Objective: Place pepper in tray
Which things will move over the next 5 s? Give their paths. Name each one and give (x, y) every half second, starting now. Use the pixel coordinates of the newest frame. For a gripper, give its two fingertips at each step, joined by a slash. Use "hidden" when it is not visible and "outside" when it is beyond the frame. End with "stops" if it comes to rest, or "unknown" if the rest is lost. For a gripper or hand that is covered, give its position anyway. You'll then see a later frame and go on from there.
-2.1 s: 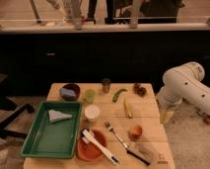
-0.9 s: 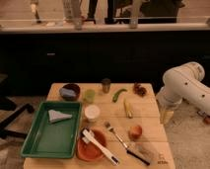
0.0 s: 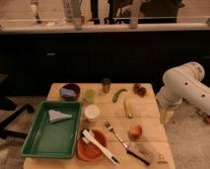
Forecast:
robot's right gripper: (162, 123)/(156, 99) (162, 122)/(155, 98) (154, 115)/(140, 95) (148, 113)/(131, 96) (148, 115)/(132, 97) (147, 111)/(129, 95) (141, 98)/(122, 86) (135, 100)/(117, 90) (132, 99)/(114, 89) (131, 99)/(114, 89) (130, 96)/(114, 86)

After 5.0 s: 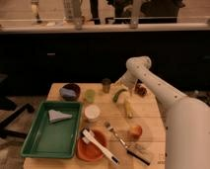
green chili pepper: (119, 94) (119, 94) (119, 94) (119, 94) (119, 94) (119, 95) (119, 95) (118, 94) (116, 92) (108, 92) (105, 93)
robot's right gripper: (130, 96)/(114, 86) (129, 97)/(113, 87) (128, 97)/(112, 88) (126, 98)/(111, 89) (124, 99)/(112, 92) (120, 97)/(117, 95) (118, 96)/(117, 95) (119, 93)/(118, 92) (117, 91)/(116, 91) (108, 91)/(106, 90) (105, 91)/(104, 90)

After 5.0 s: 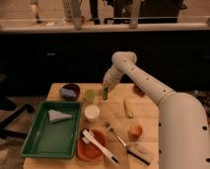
green chili pepper: (105, 93) (104, 93) (94, 95) (83, 99) (77, 105) (73, 110) (73, 111) (69, 113) (62, 118) (55, 123) (51, 128)
robot's right gripper: (105, 91)/(104, 90) (104, 91)/(103, 90) (93, 92)/(92, 92) (79, 97)/(78, 97) (77, 103)/(76, 103) (70, 108)/(68, 108) (70, 108)/(69, 108) (65, 112)/(63, 112) (49, 121)/(47, 122) (50, 123)/(46, 125) (59, 119)/(36, 128)

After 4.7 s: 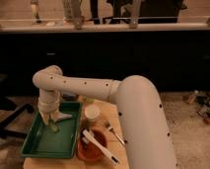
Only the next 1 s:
green chili pepper: (53, 125) (50, 129) (47, 134)
robot's right gripper: (55, 122)/(41, 127) (60, 119)/(35, 128) (60, 119)/(35, 128)

